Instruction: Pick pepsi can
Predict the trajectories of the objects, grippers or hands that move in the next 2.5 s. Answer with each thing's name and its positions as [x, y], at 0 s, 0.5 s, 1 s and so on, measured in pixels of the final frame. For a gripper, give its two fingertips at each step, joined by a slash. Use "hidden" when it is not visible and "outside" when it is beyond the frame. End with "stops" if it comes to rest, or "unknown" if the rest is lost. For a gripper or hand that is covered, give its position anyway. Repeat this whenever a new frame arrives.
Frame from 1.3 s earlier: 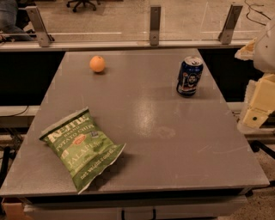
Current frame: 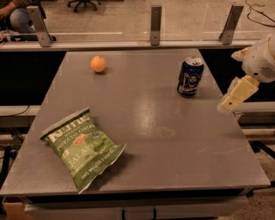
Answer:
robot gripper: [222, 109]/[233, 55] [207, 102]/[222, 55] [193, 95]/[210, 56] [182, 91]/[197, 60] [179, 84]/[191, 61] [179, 78]/[190, 61]

